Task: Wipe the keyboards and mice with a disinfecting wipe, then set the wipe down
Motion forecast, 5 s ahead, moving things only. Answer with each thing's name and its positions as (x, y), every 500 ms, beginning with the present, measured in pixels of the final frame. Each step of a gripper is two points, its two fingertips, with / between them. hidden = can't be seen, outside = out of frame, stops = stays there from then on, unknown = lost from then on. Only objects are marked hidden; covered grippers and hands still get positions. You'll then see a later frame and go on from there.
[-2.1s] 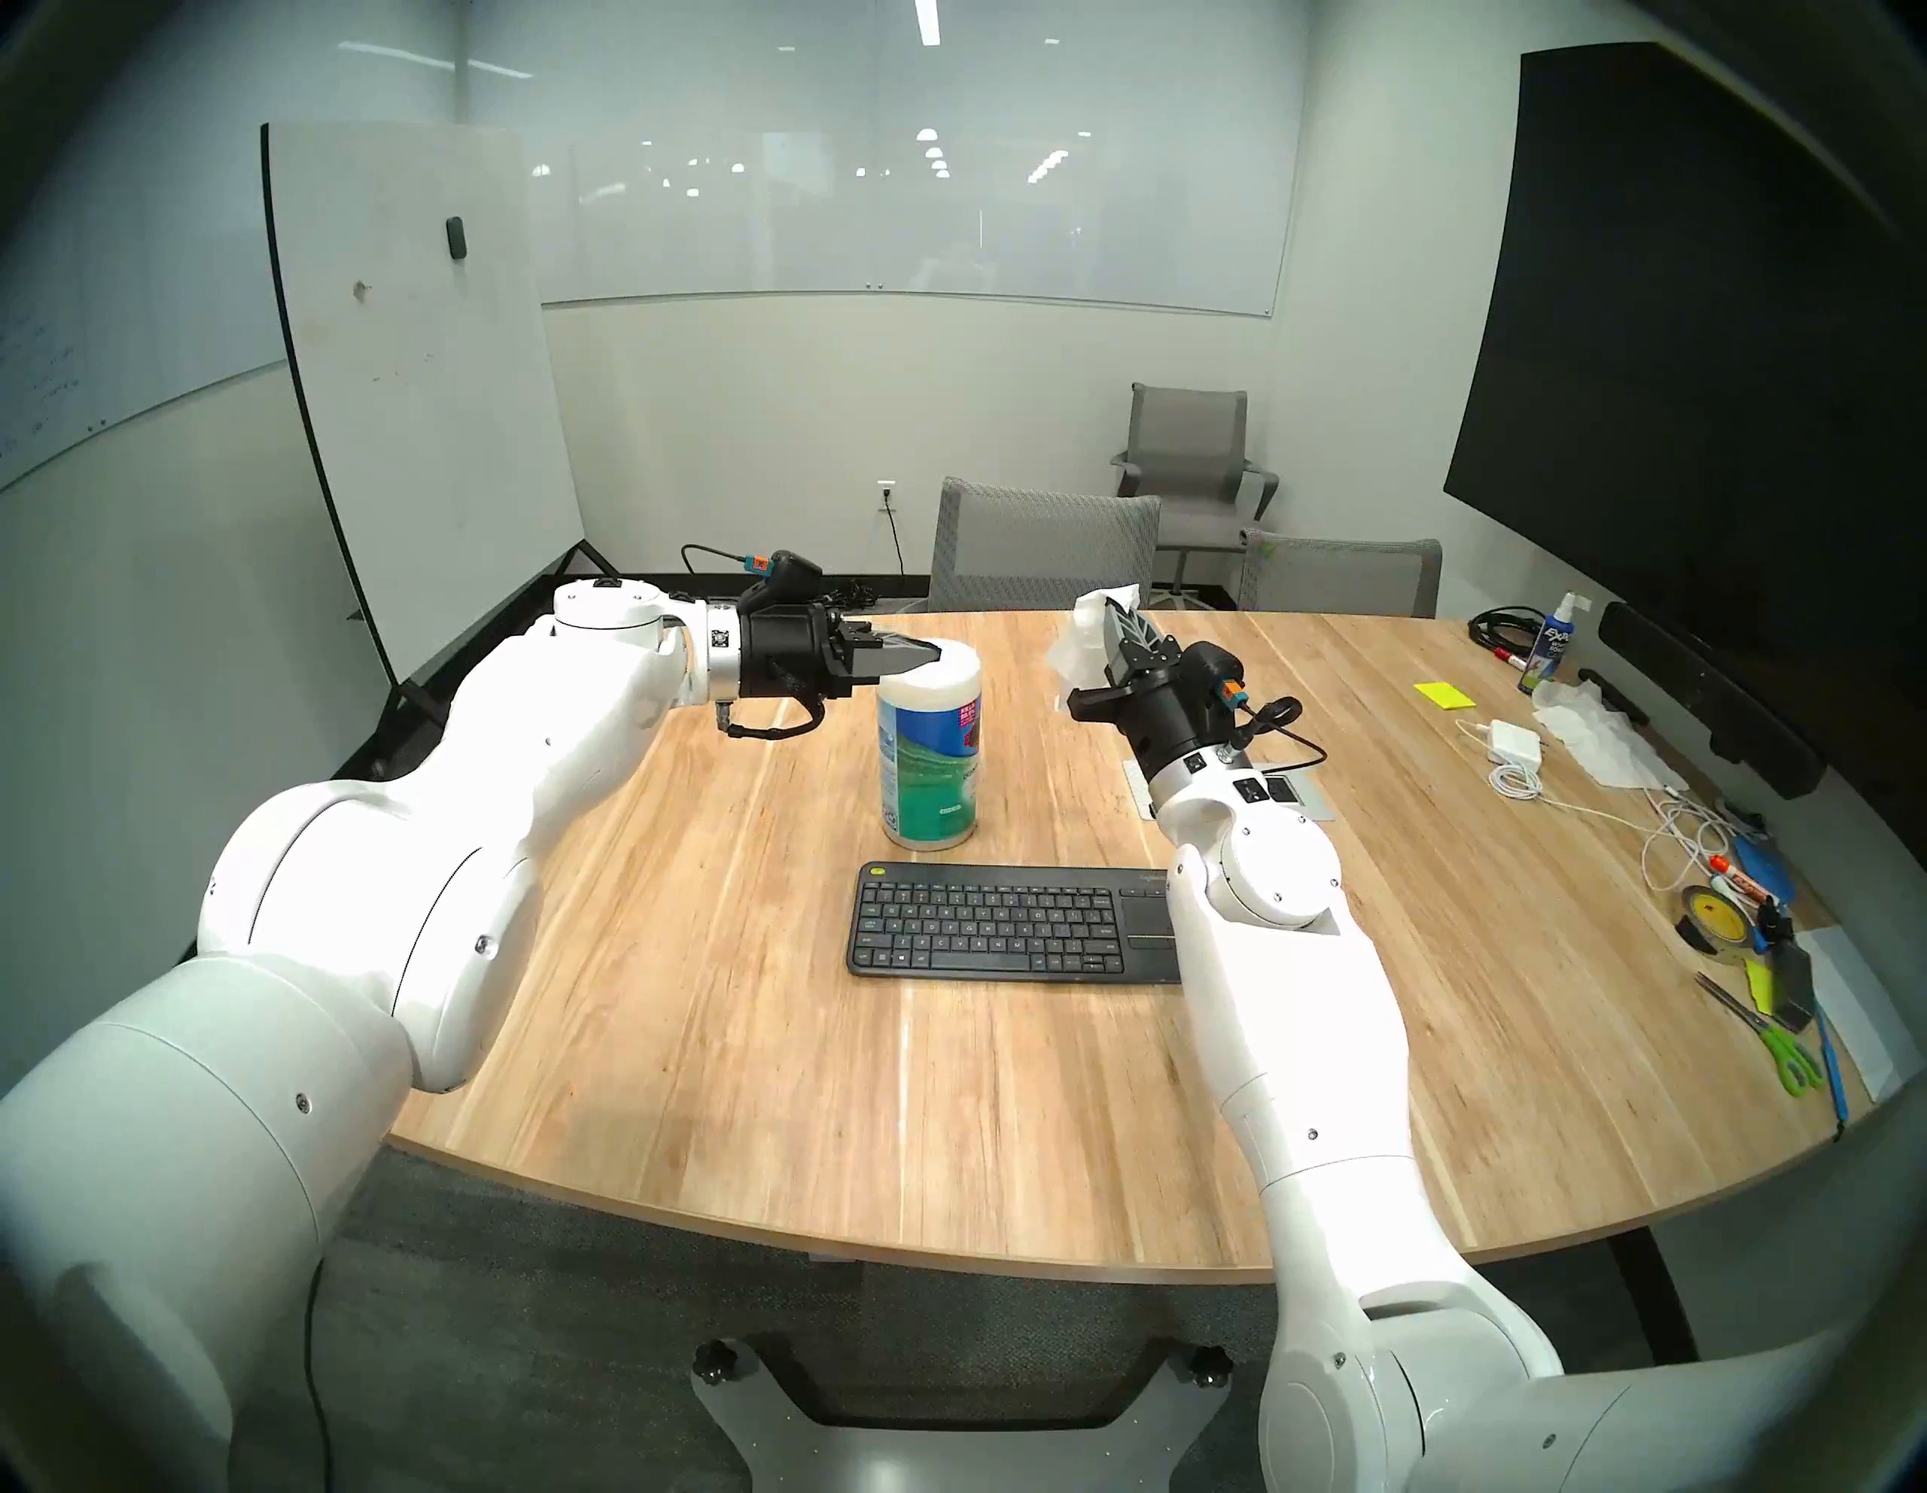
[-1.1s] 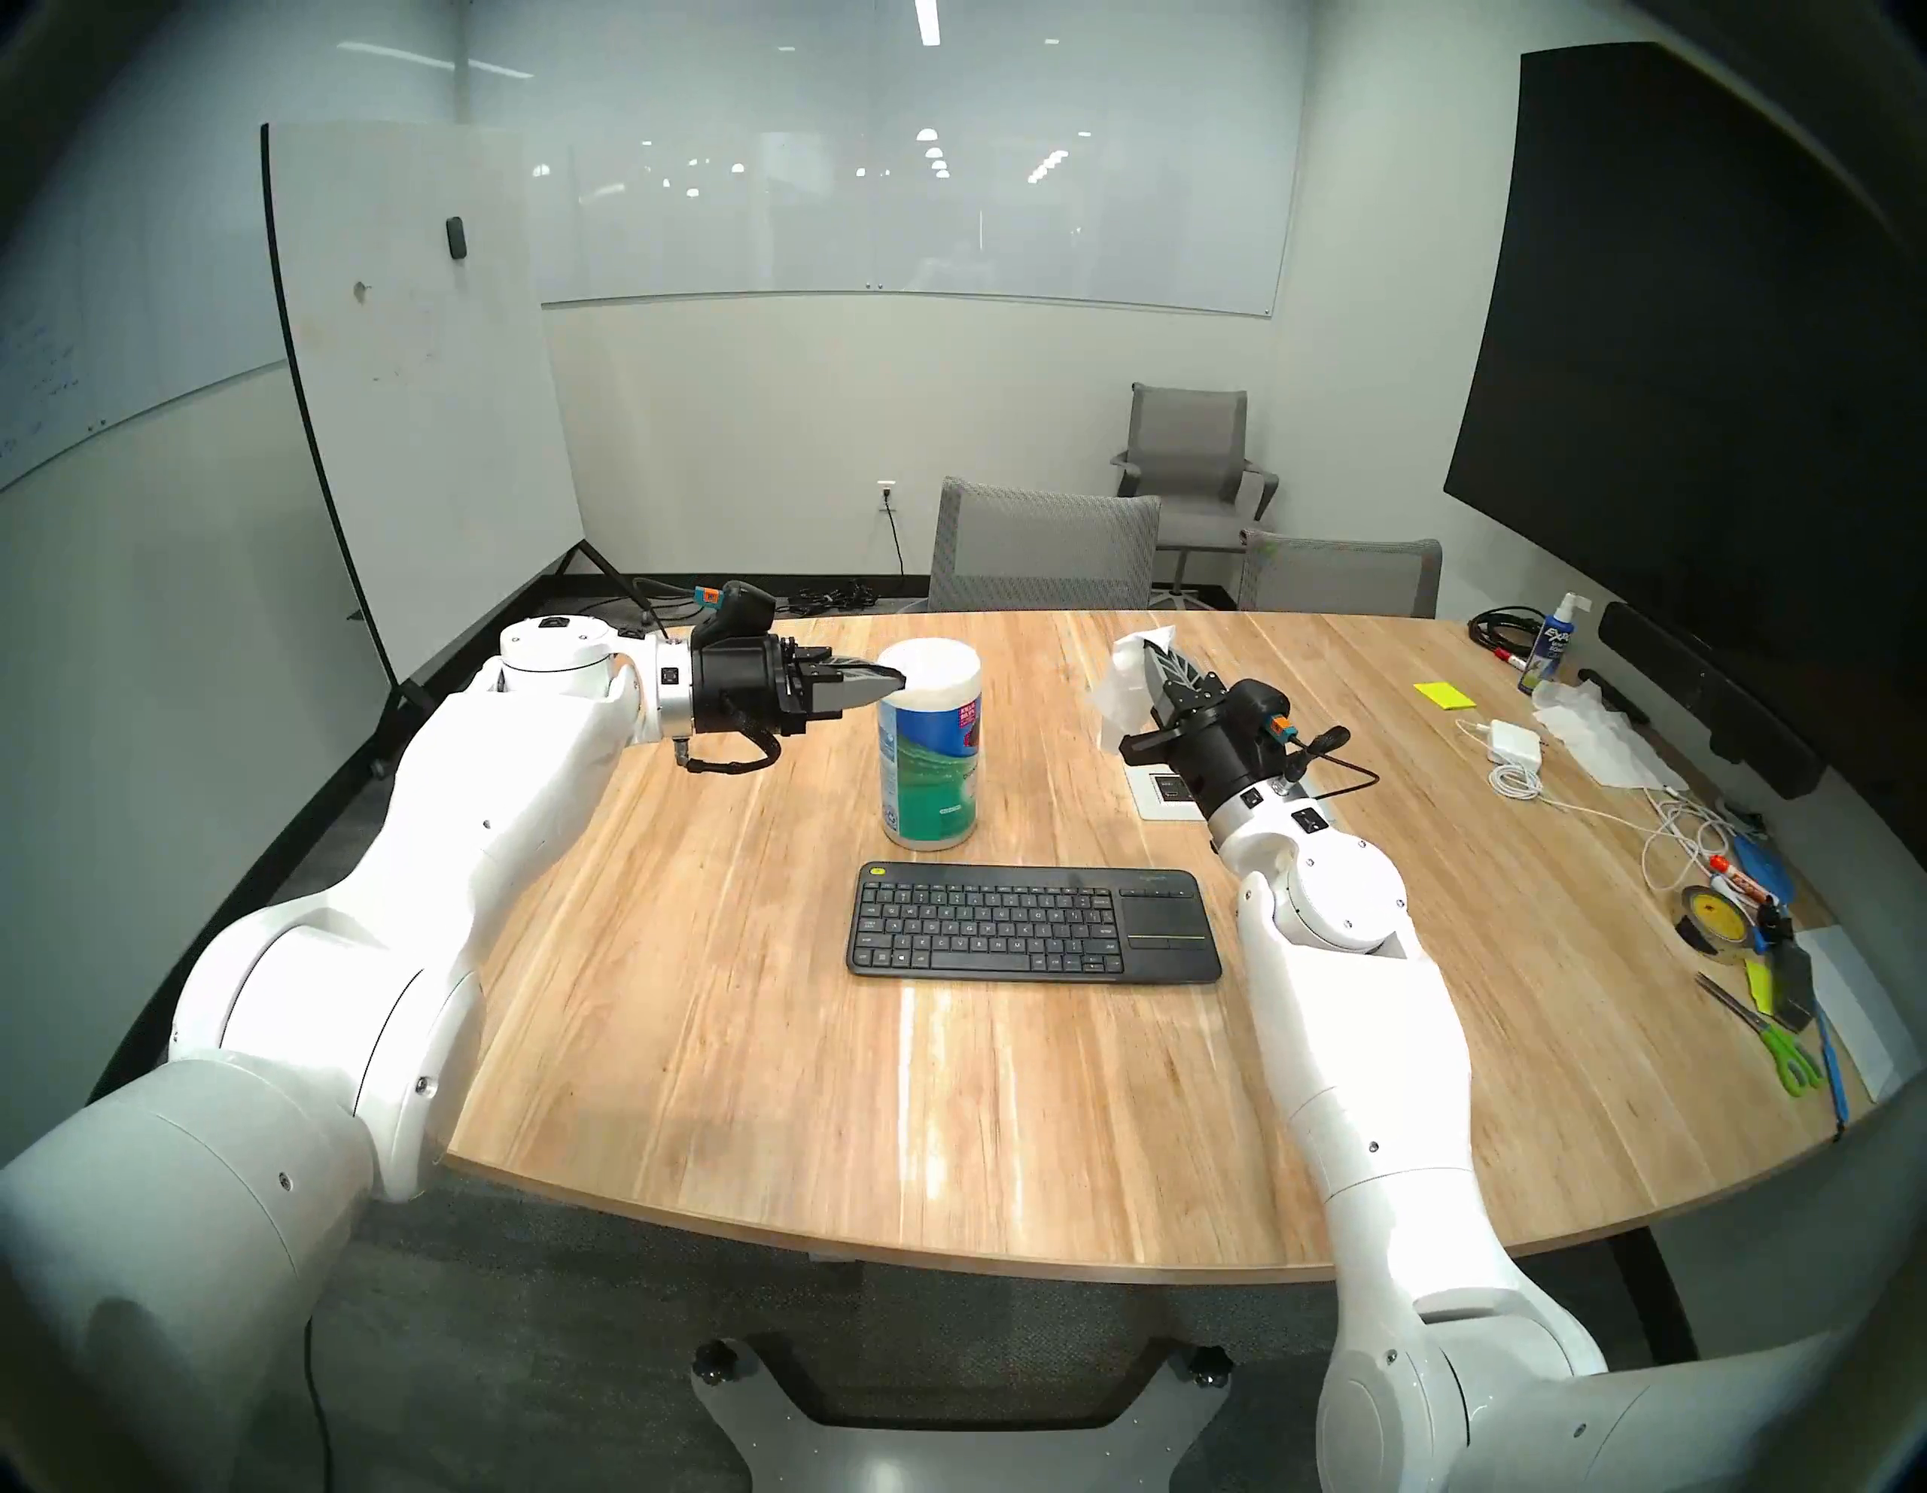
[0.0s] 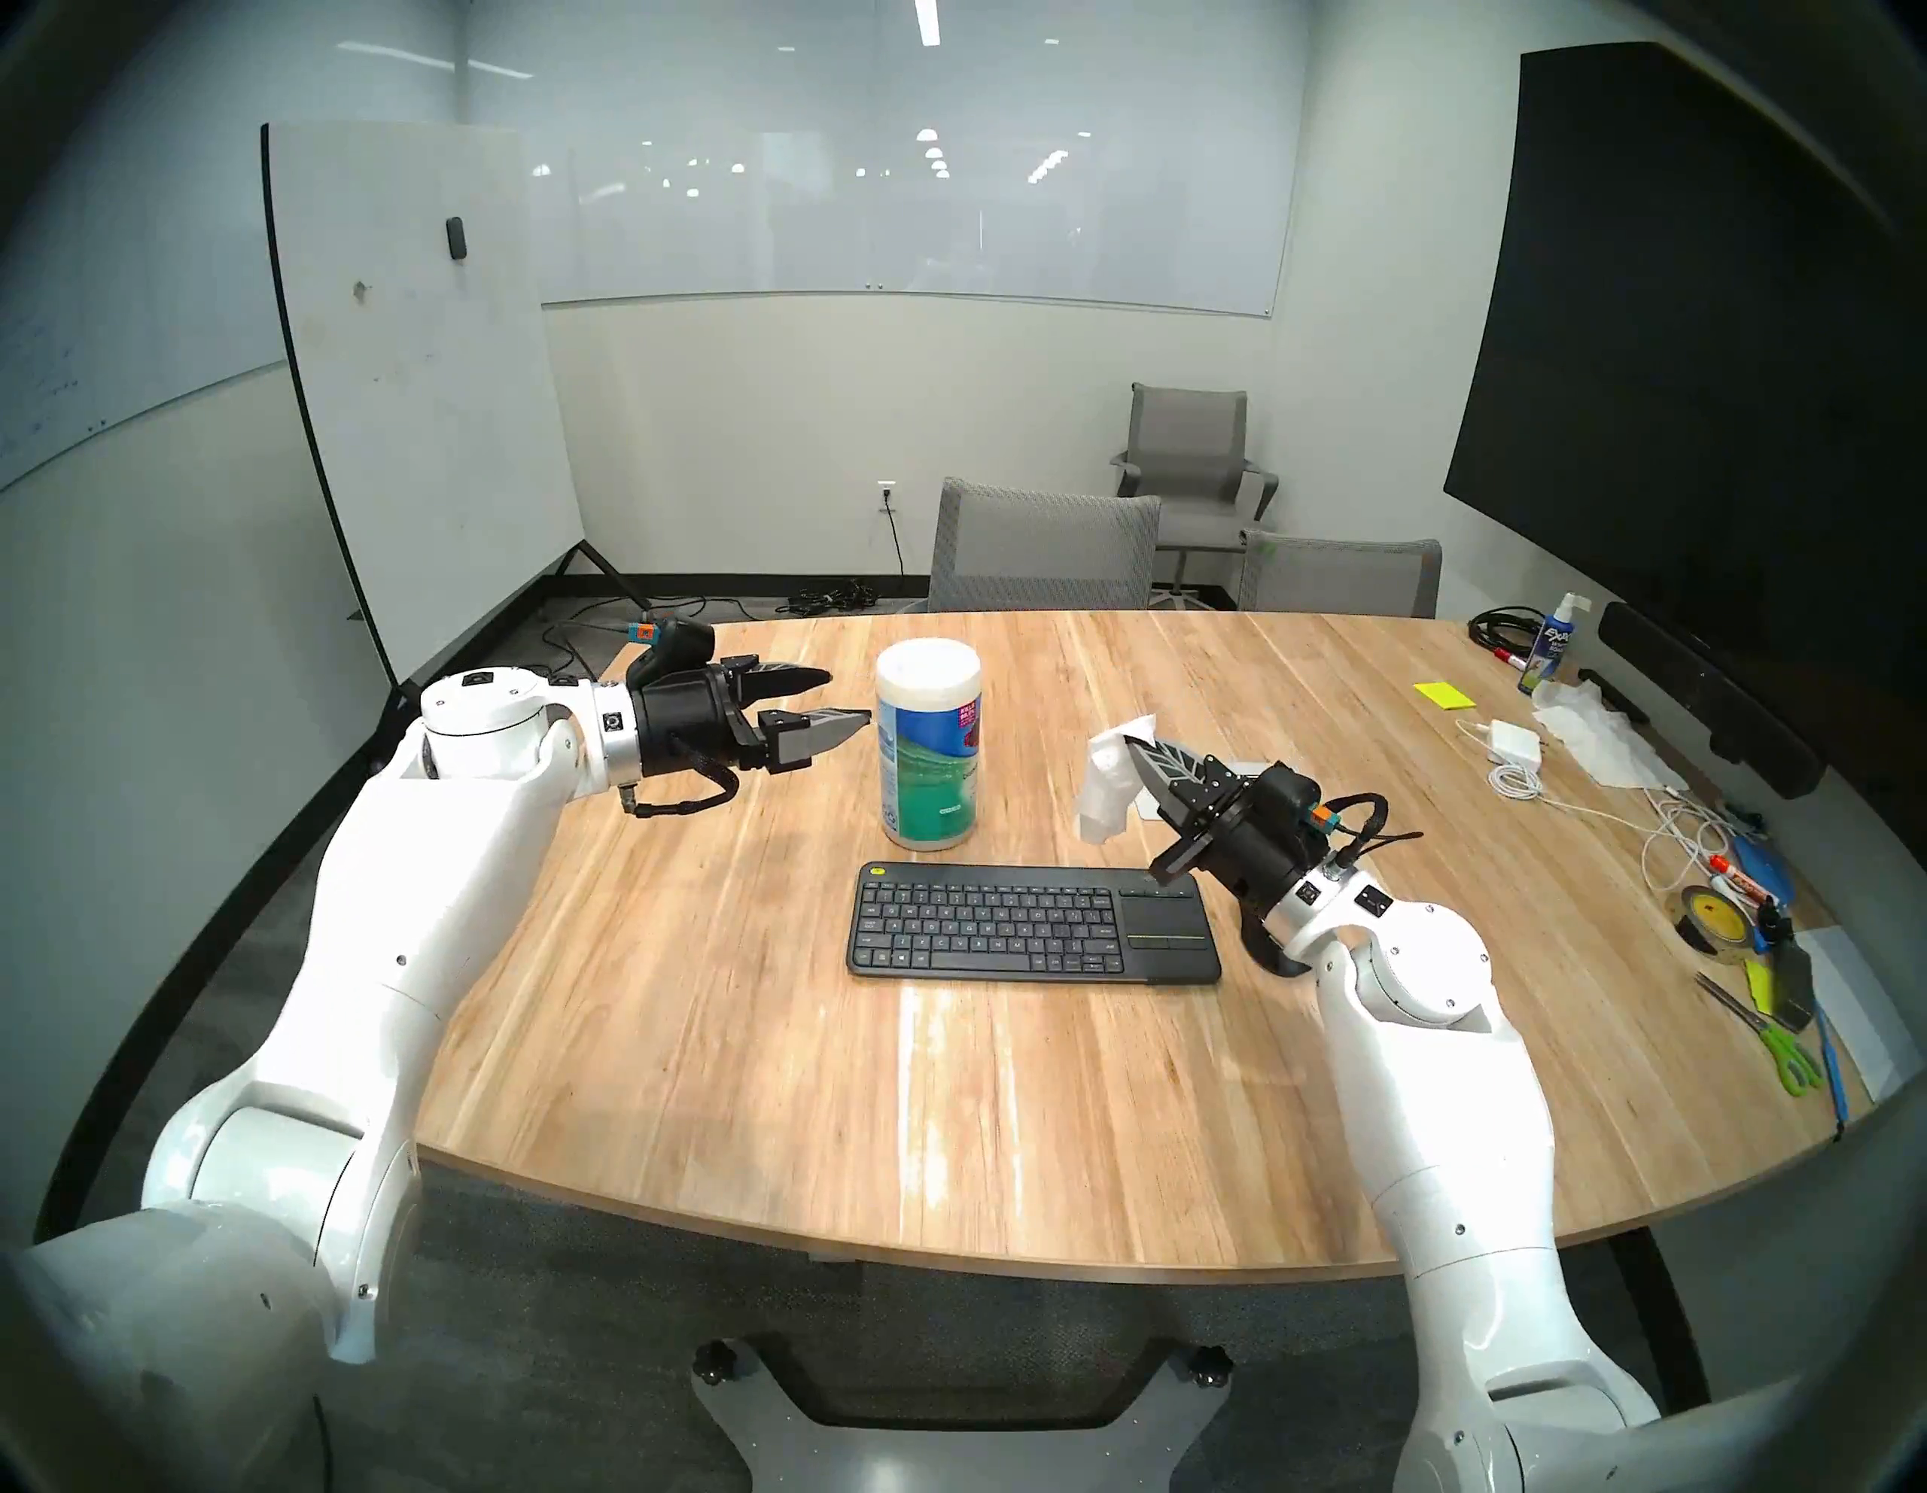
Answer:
white disinfecting wipe: (1114, 777) (1048, 849) (1012, 879) (980, 878) (985, 872) (990, 867) (985, 869) (963, 883) (935, 901) (886, 931) (858, 935)
robot's left gripper: (830, 673)/(867, 708) (776, 677)/(825, 703) (756, 683)/(815, 701) (737, 685)/(804, 697) (703, 696)/(770, 701) (688, 722)/(756, 734) stops
robot's right gripper: (1128, 739)/(1126, 741) (1071, 808)/(1069, 811) (1032, 836)/(1030, 839) (996, 832)/(994, 835) (997, 828)/(995, 831) (1013, 822)/(1011, 824) (1018, 820)/(1016, 823) (993, 835)/(992, 838) (951, 860)/(949, 863) (885, 907)/(884, 910) (848, 901)/(846, 903)

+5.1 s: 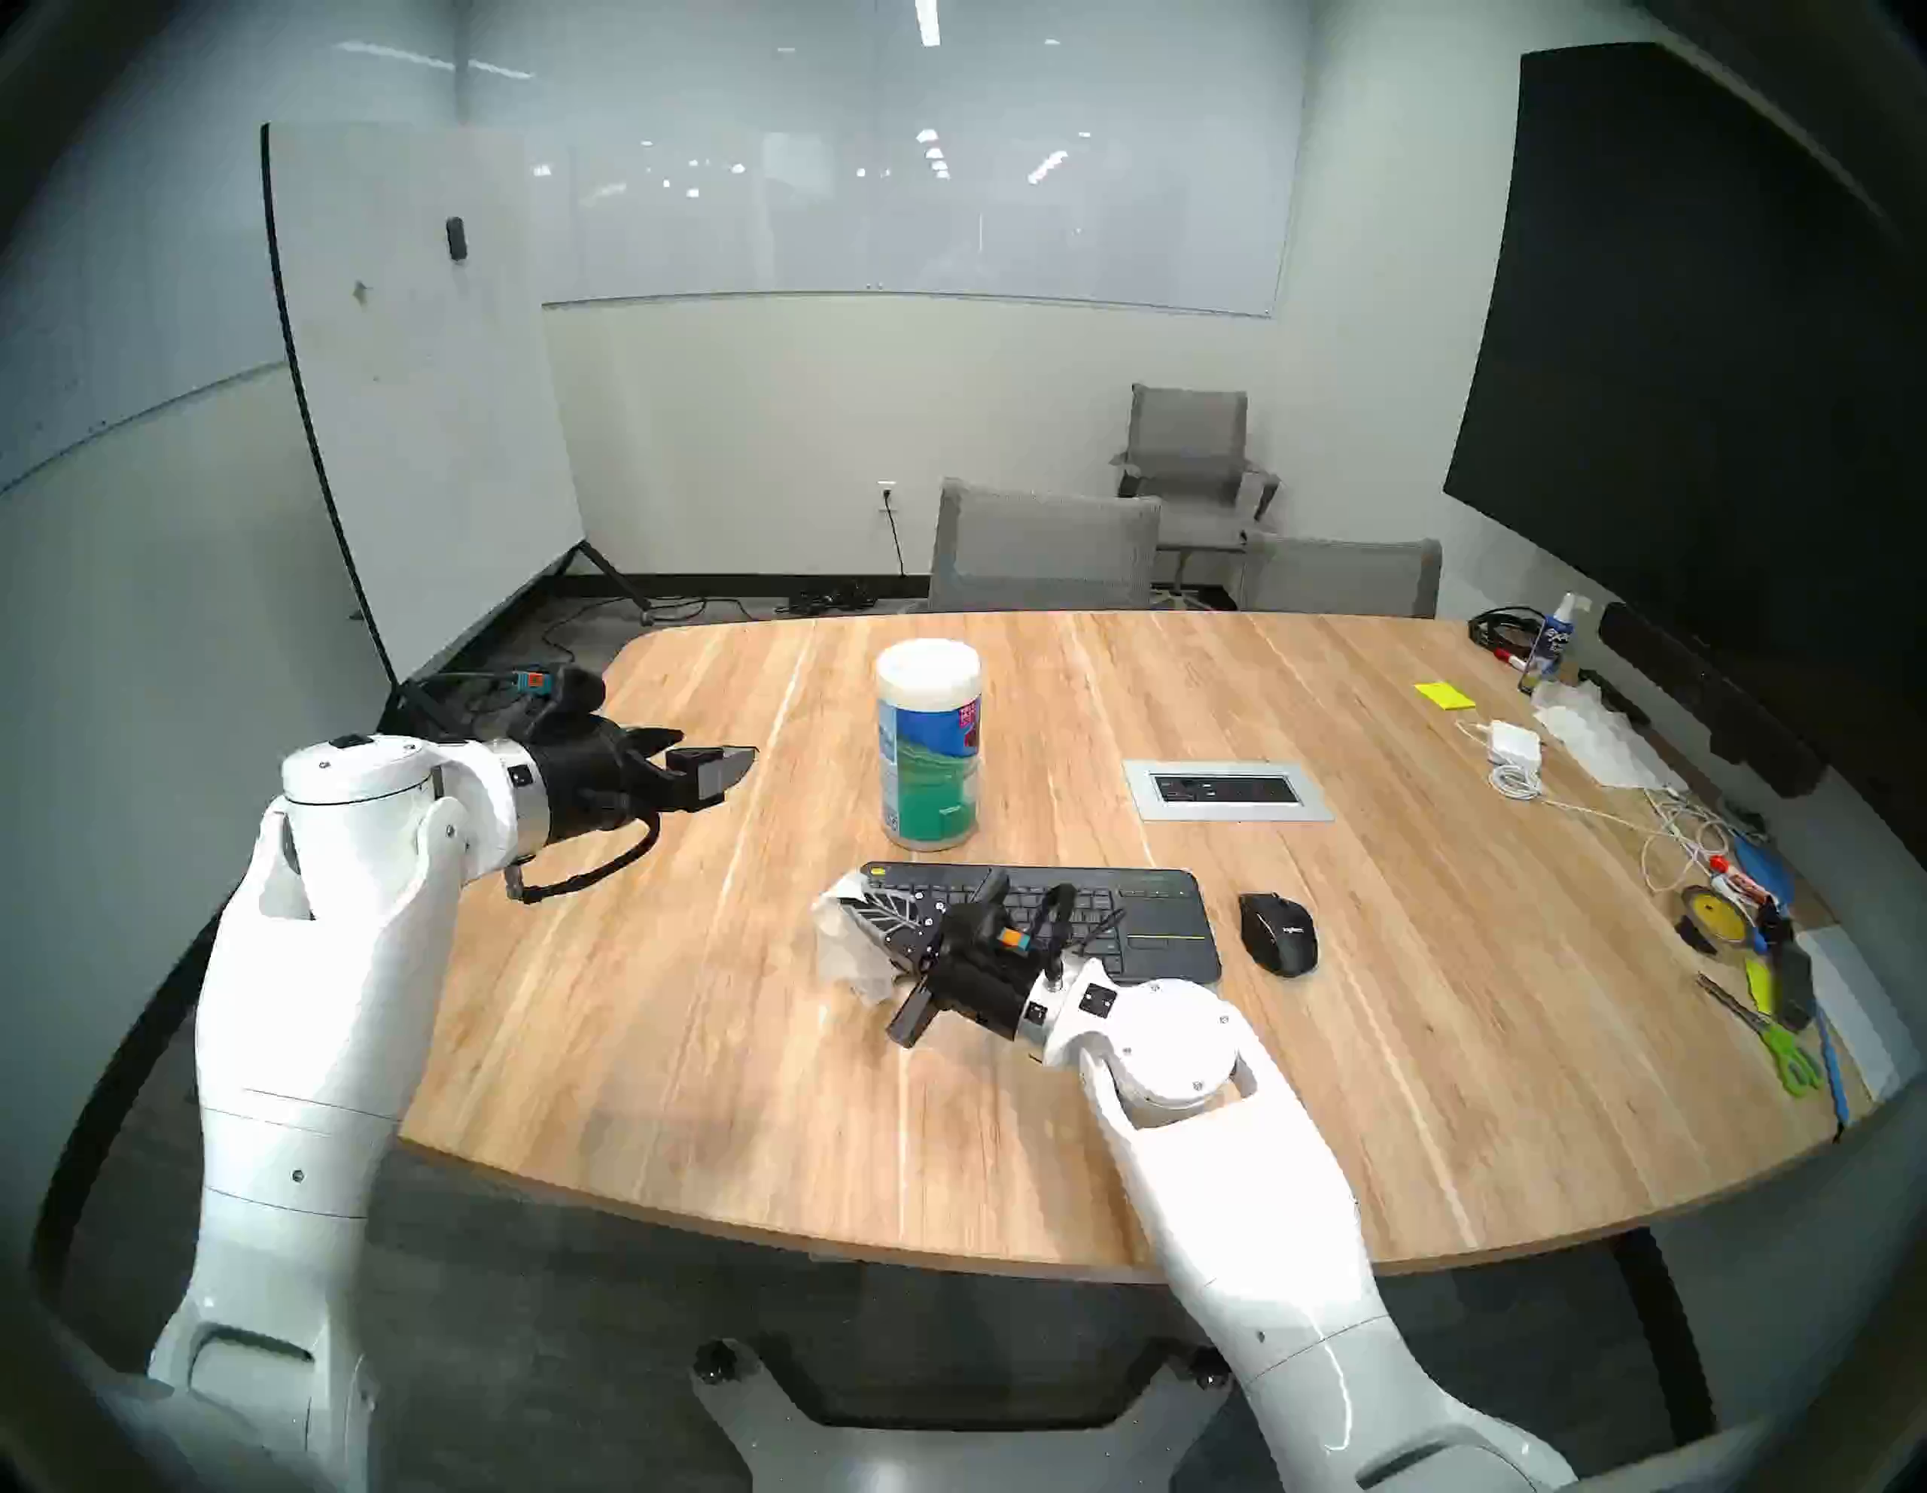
white disinfecting wipe: (852, 936) (843, 930) (849, 924) (861, 921) (872, 917) (881, 915) (886, 915) (888, 915) stops
robot's right gripper: (843, 894)/(841, 897) (837, 883)/(835, 886) (846, 884)/(844, 886) (866, 871)/(864, 874) (898, 859)/(896, 861) (904, 872)/(902, 874) (914, 872)/(912, 874) (914, 869)/(912, 871) (914, 870)/(912, 872) (921, 875)/(919, 876) (936, 870)/(934, 871)

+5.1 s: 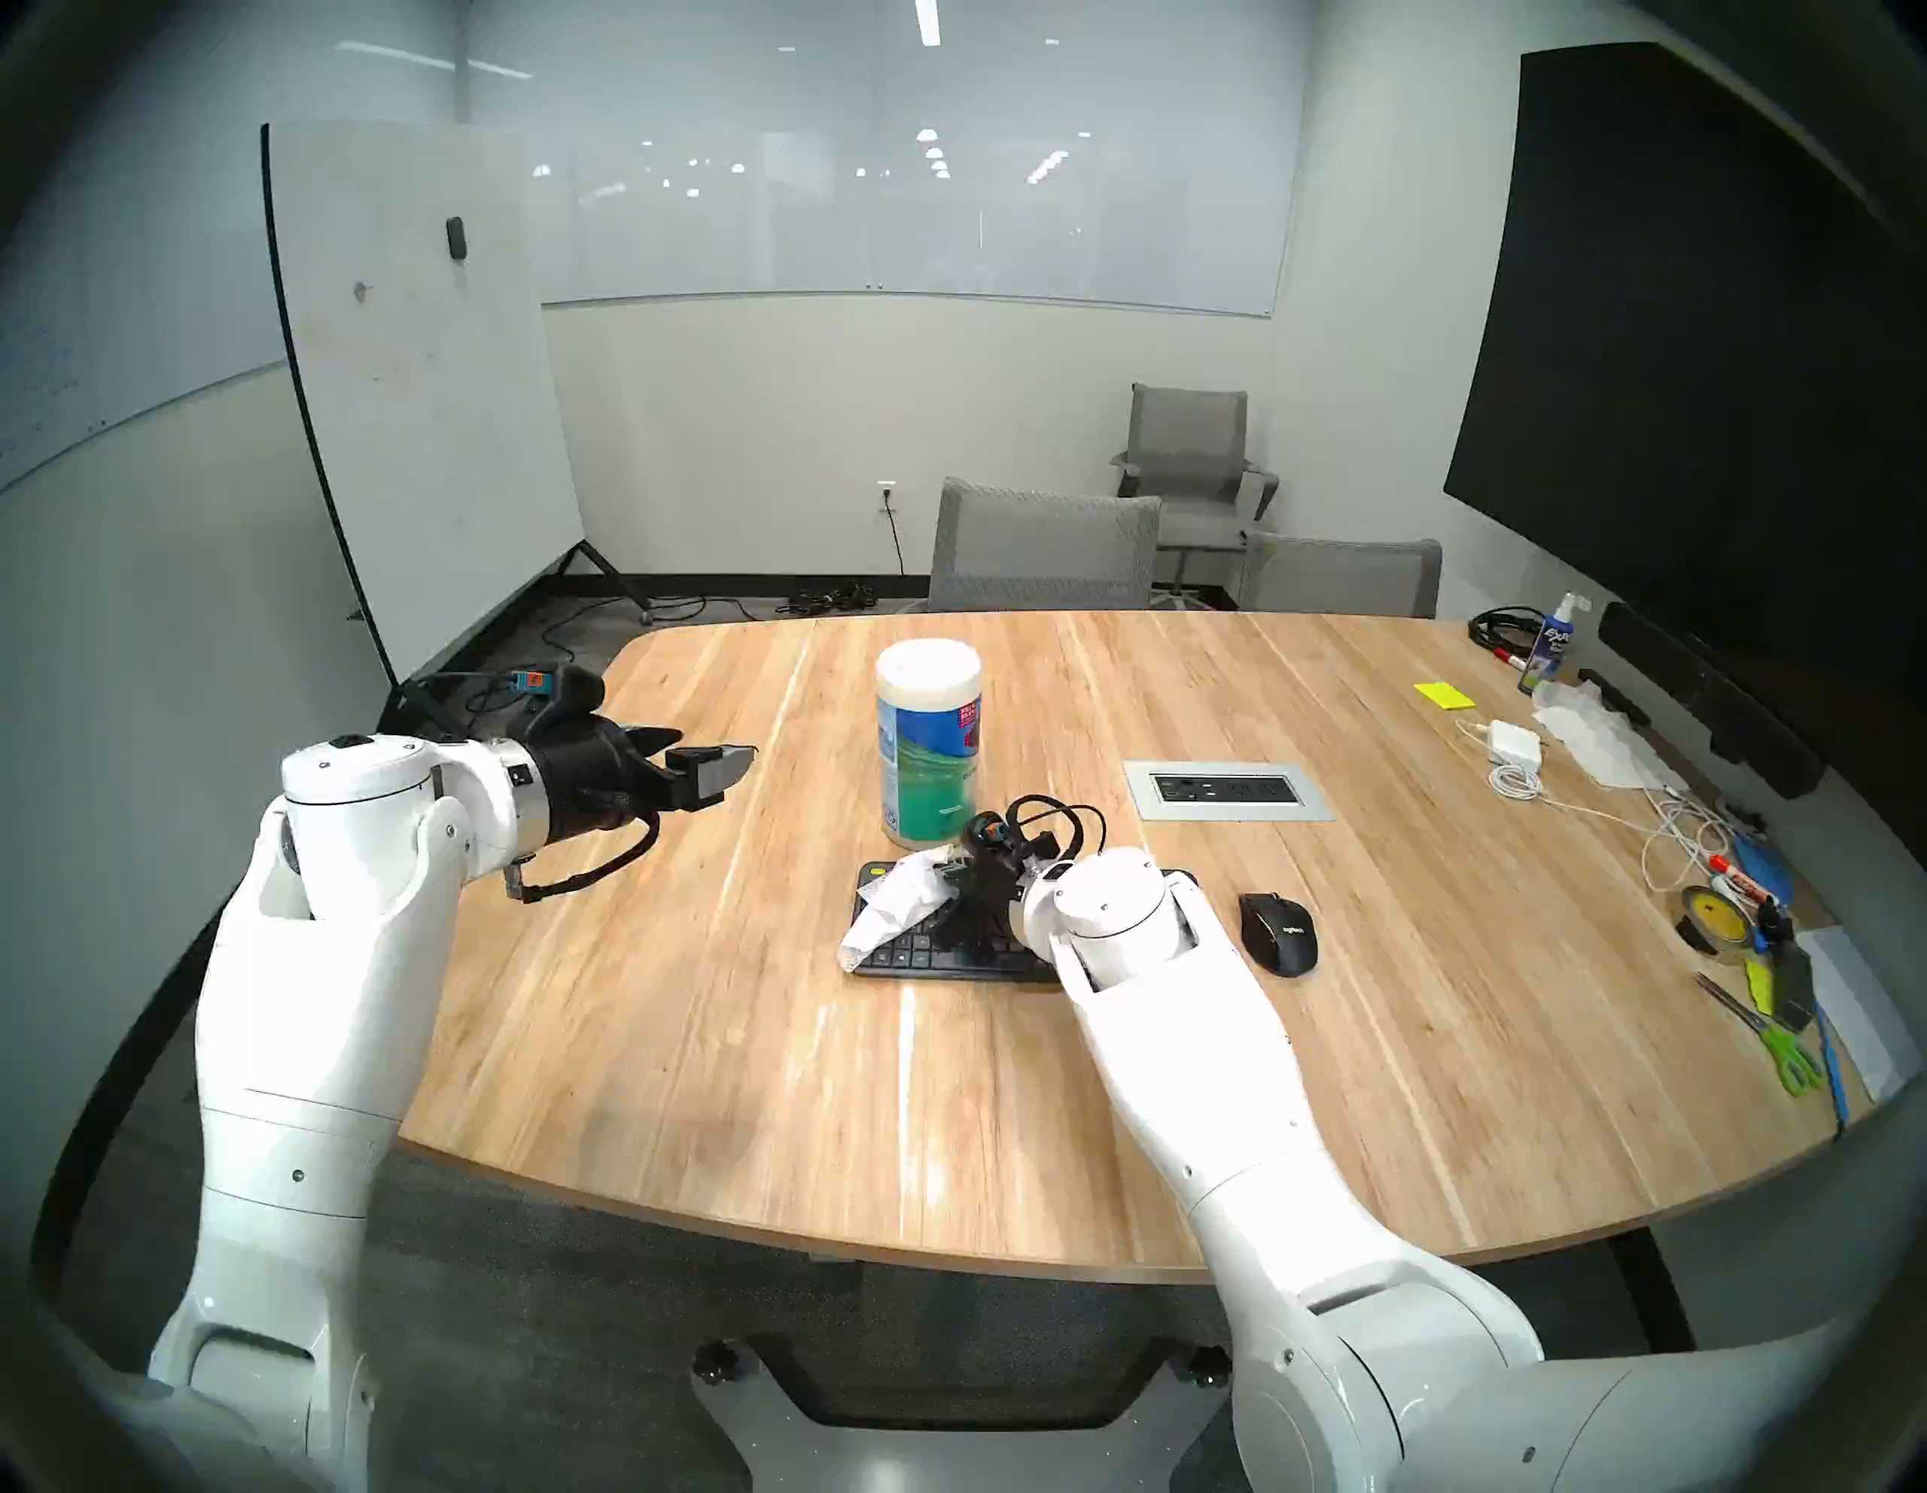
white disinfecting wipe: (900, 903) (908, 903) (916, 904) (932, 896) (957, 877) (979, 864) (994, 863) (1020, 864) (1049, 864) (1076, 864) (1095, 864)
robot's right gripper: (939, 867)/(937, 868) (946, 865)/(944, 867) (960, 881)/(959, 883) (989, 887)/(987, 889) (1016, 861)/(1014, 862) (1029, 845)/(1028, 846) (1039, 836)/(1037, 838) (1068, 846)/(1066, 847) (1097, 845)/(1095, 846) (1120, 845)/(1119, 846) (1138, 845)/(1136, 846)

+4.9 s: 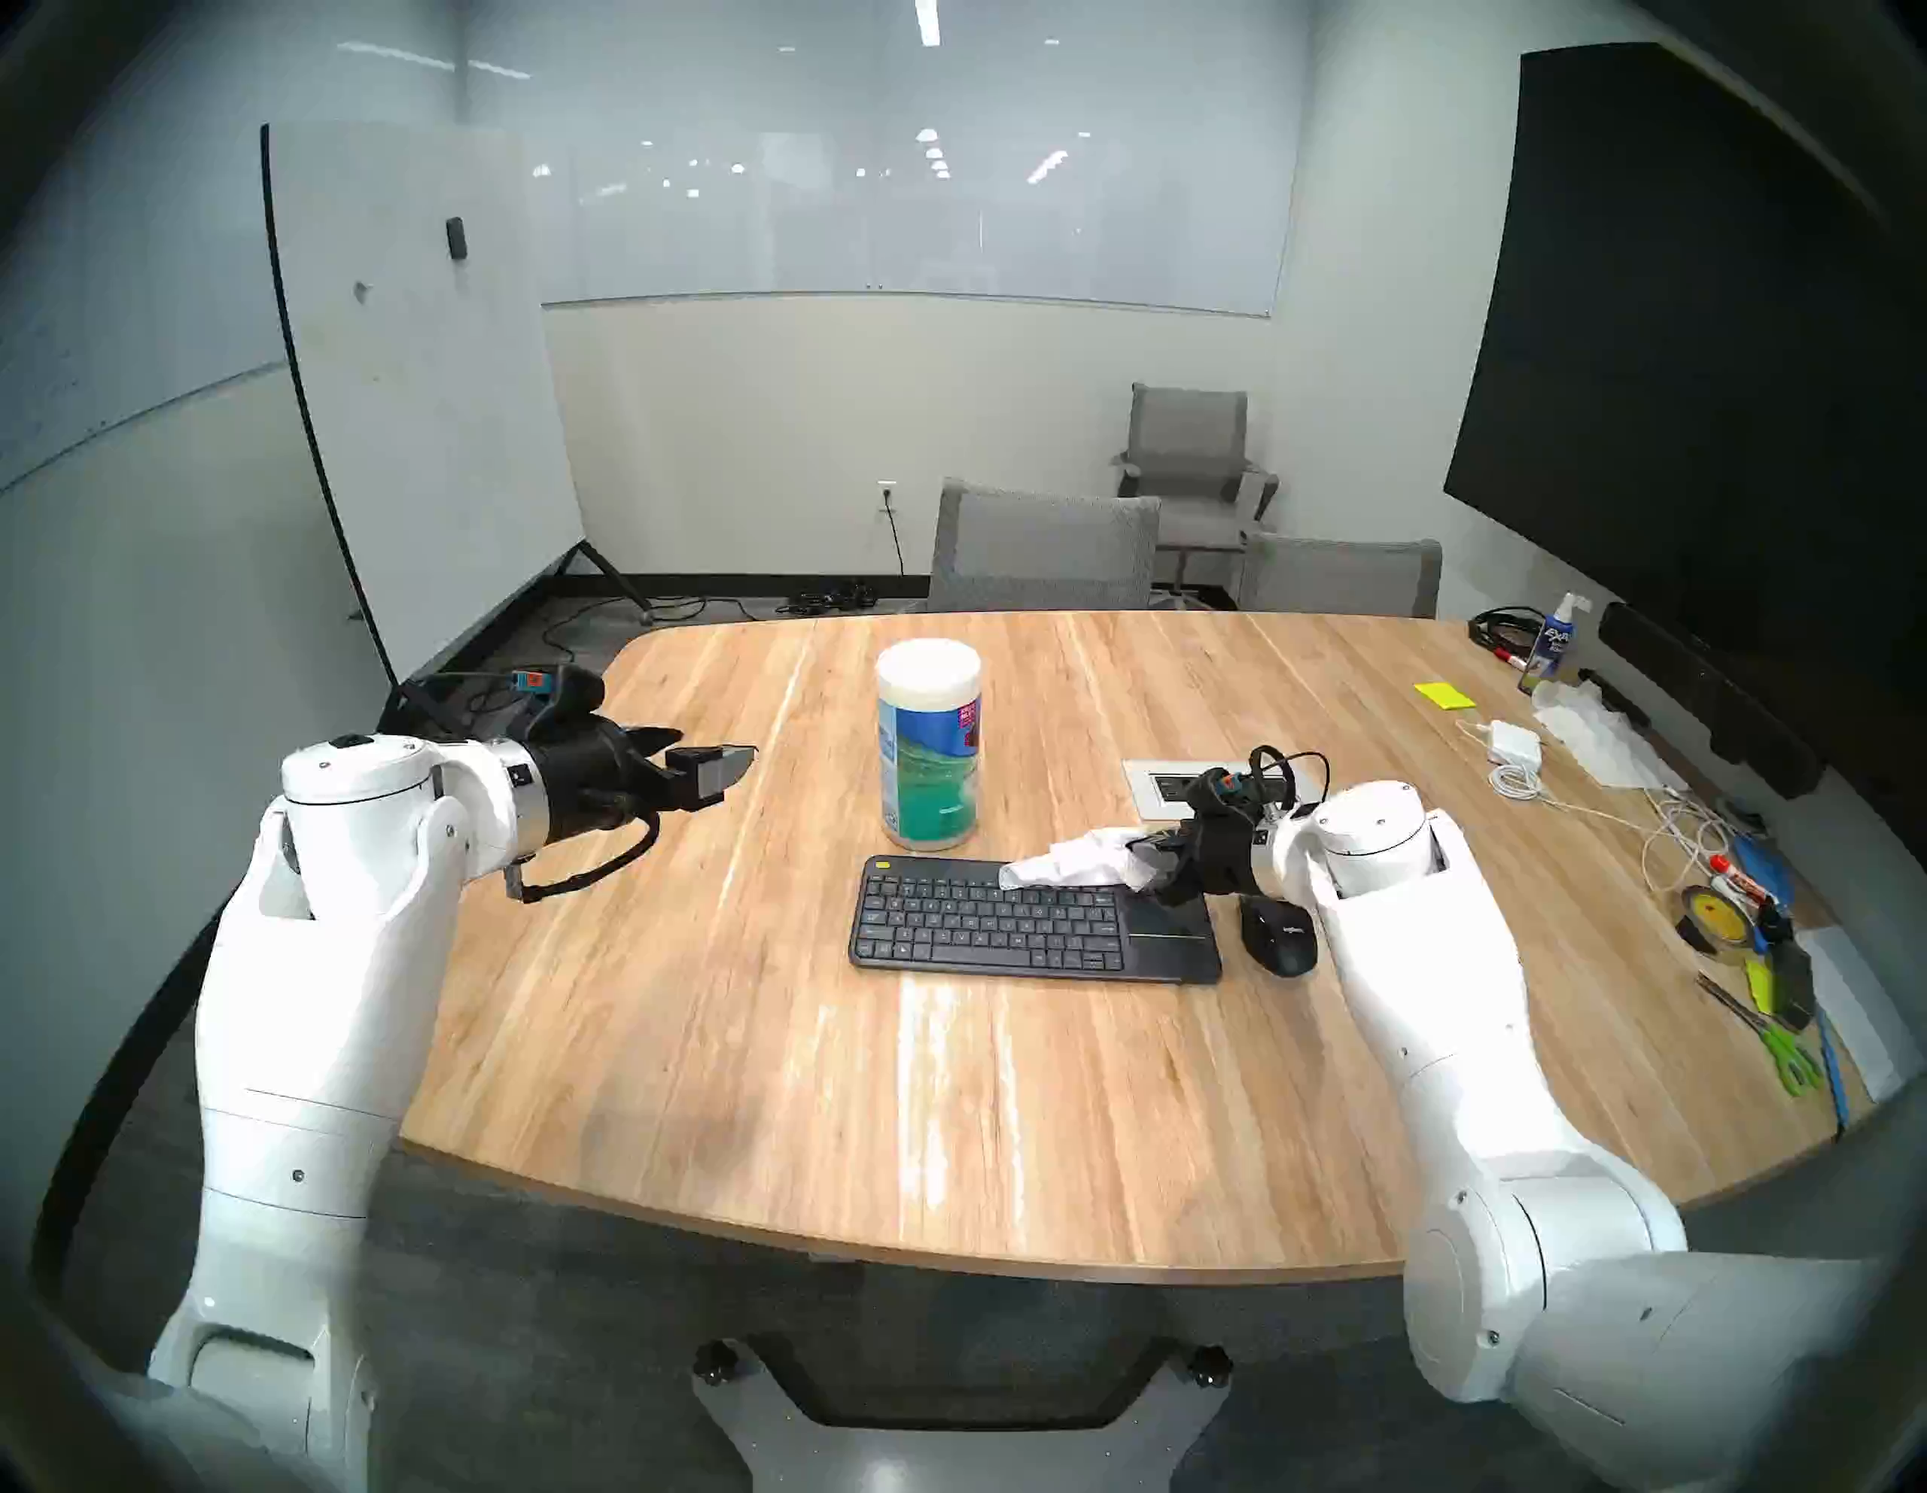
white disinfecting wipe: (1090, 864) (1117, 864) (1150, 861) (1156, 858) (1159, 858) (1165, 858) (1200, 869) (1221, 891) (1227, 919) (1217, 942) (1196, 952)
robot's right gripper: (1134, 844)/(1133, 846) (1163, 844)/(1162, 846) (1196, 840)/(1194, 841) (1202, 833)/(1201, 835) (1204, 831)/(1203, 833) (1210, 836)/(1209, 837) (1246, 851)/(1245, 852) (1272, 888)/(1271, 890) (1279, 928)/(1278, 931) (1245, 959)/(1244, 961) (1212, 980)/(1212, 982)

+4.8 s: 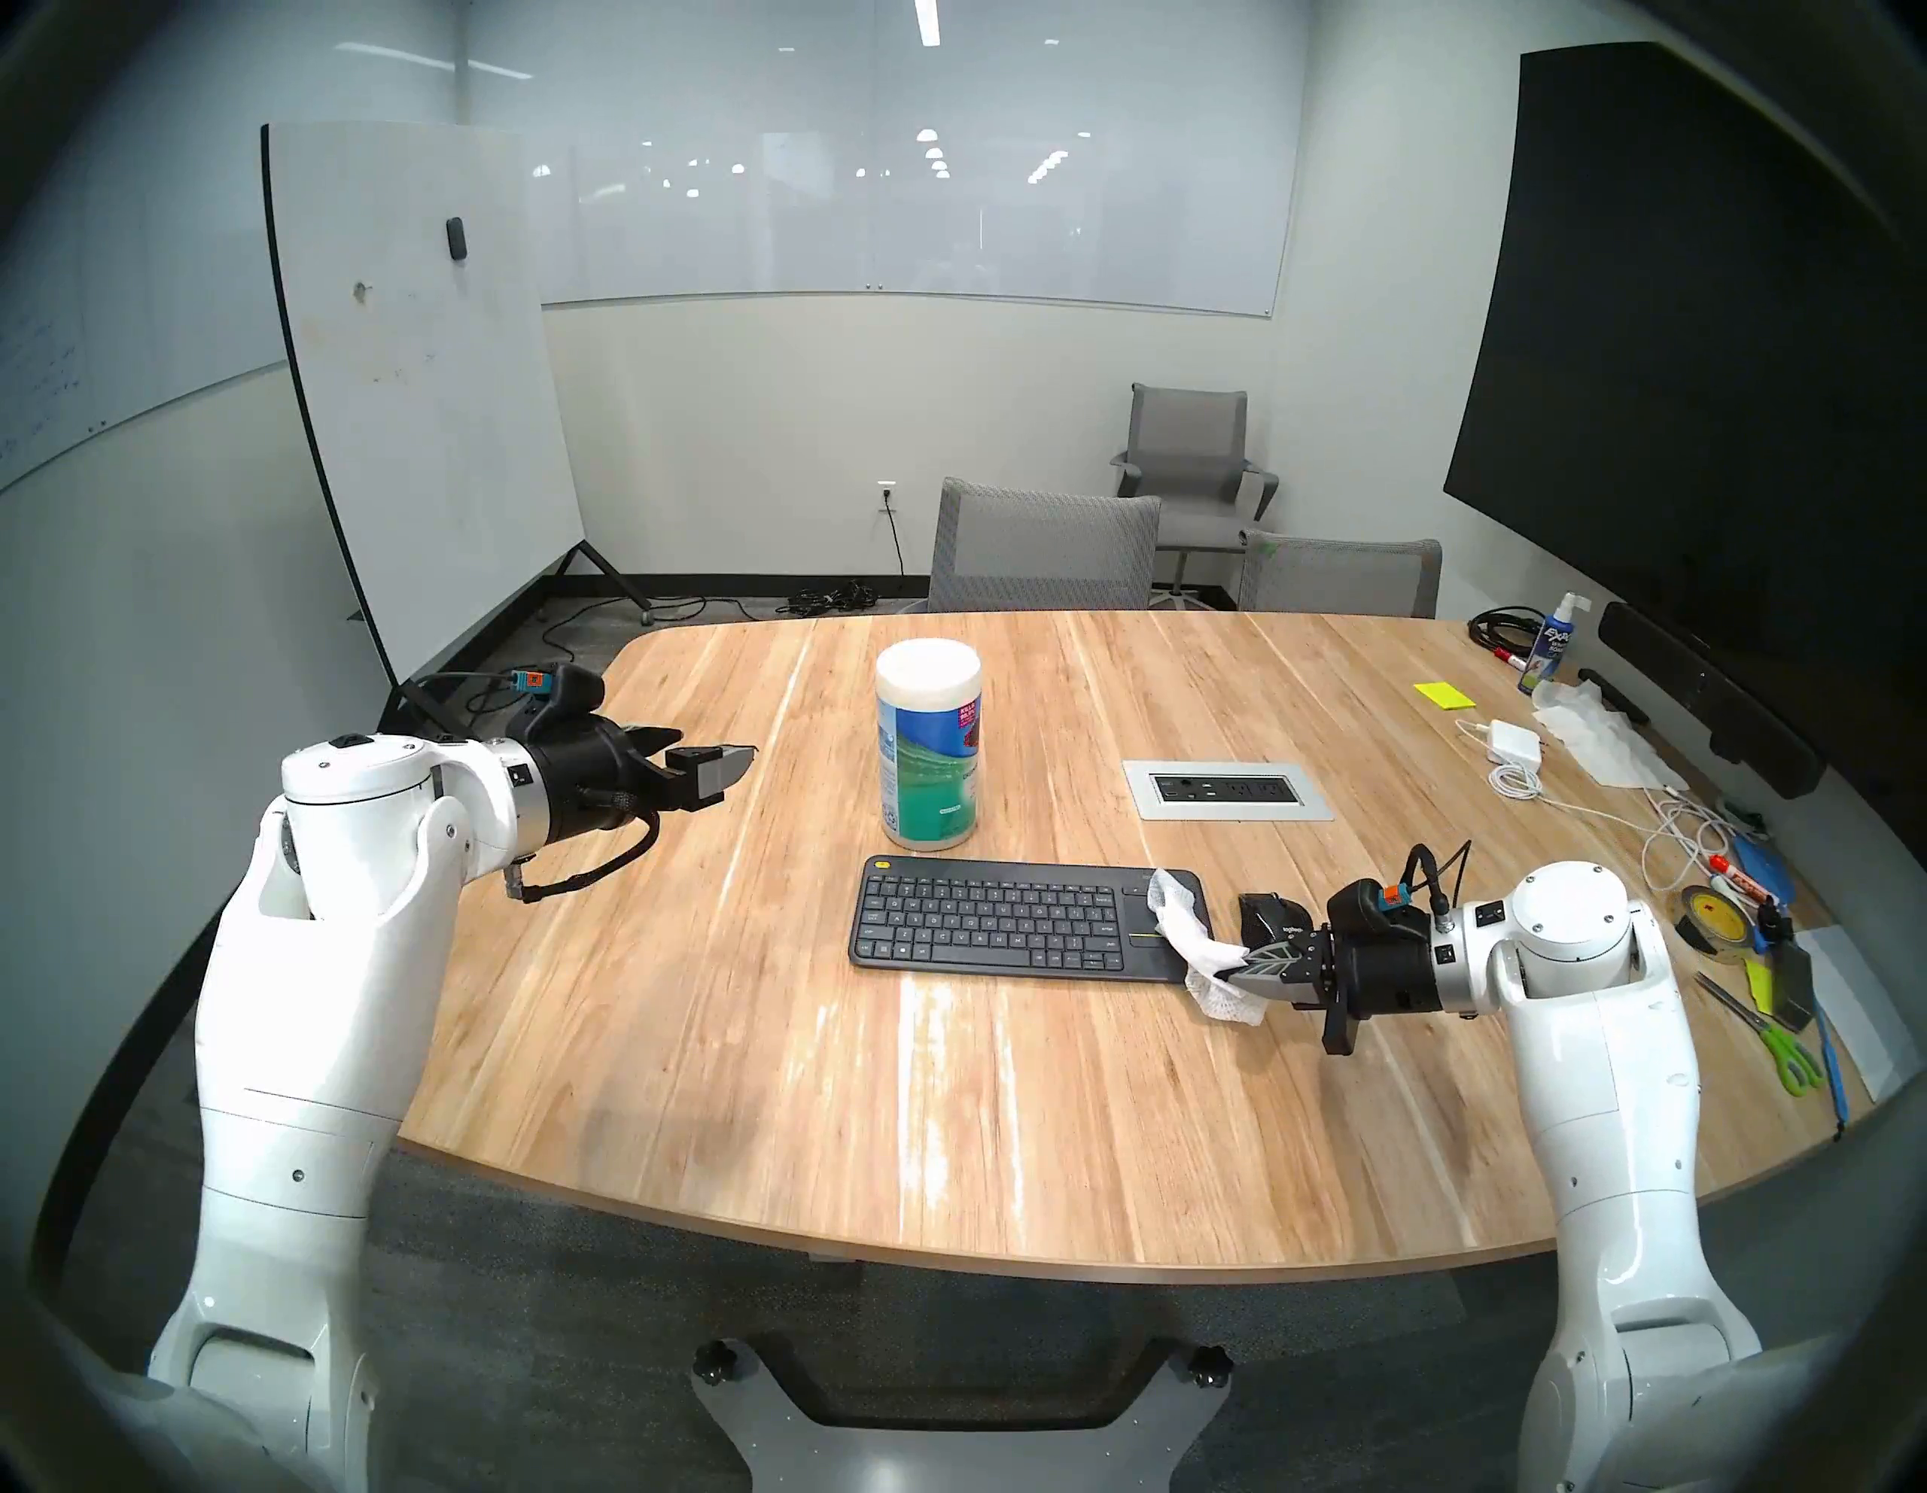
white disinfecting wipe: (1204, 951) (1183, 954) (1168, 952) (1153, 949) (1134, 947) (1113, 944) (1096, 942) (1090, 945) (1075, 952) (1060, 956) (1039, 957)
robot's right gripper: (1224, 971)/(1223, 974) (1188, 976)/(1188, 978) (1158, 963)/(1157, 965) (1129, 956)/(1129, 959) (1099, 968)/(1098, 970) (1077, 941)/(1076, 944) (1078, 927)/(1077, 930) (1076, 932)/(1074, 934) (1057, 941)/(1056, 943) (1037, 954)/(1036, 956) (1016, 951)/(1015, 953)

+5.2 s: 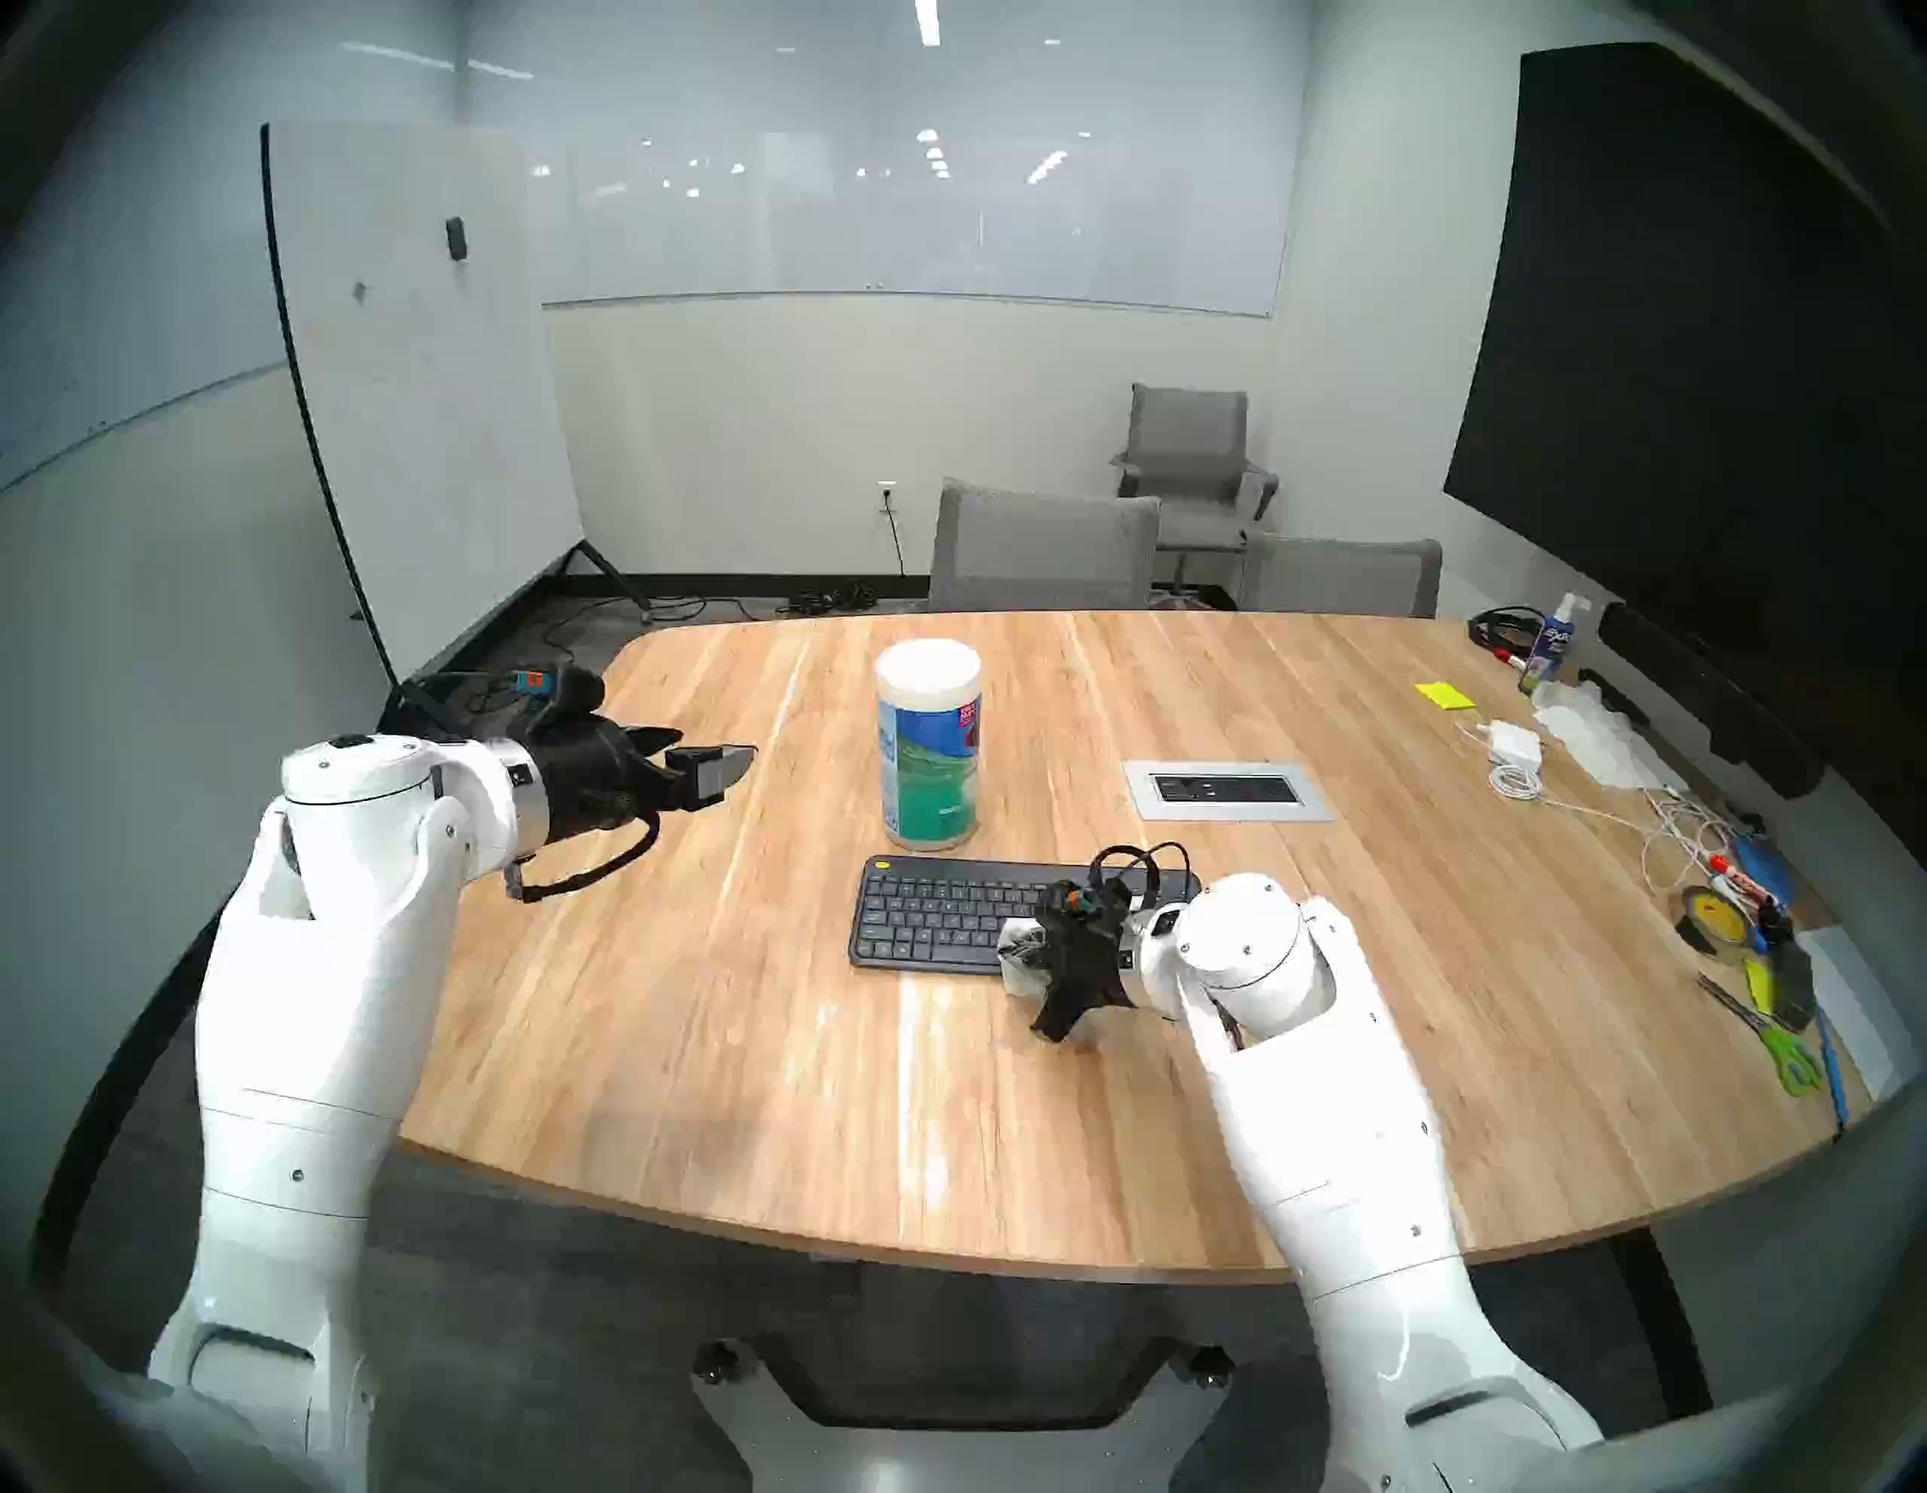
white disinfecting wipe: (1030, 957) (1001, 952) (973, 949) (945, 951) (917, 954) (889, 960) (872, 958) (876, 947) (889, 937) (910, 935) (948, 918)
robot's right gripper: (1006, 949)/(1005, 952) (983, 941)/(981, 944) (951, 940)/(950, 942) (927, 943)/(926, 946) (898, 952)/(897, 955) (871, 959)/(869, 962) (855, 964)/(853, 966) (873, 917)/(871, 920) (889, 903)/(887, 905) (908, 928)/(906, 930) (950, 909)/(948, 911)

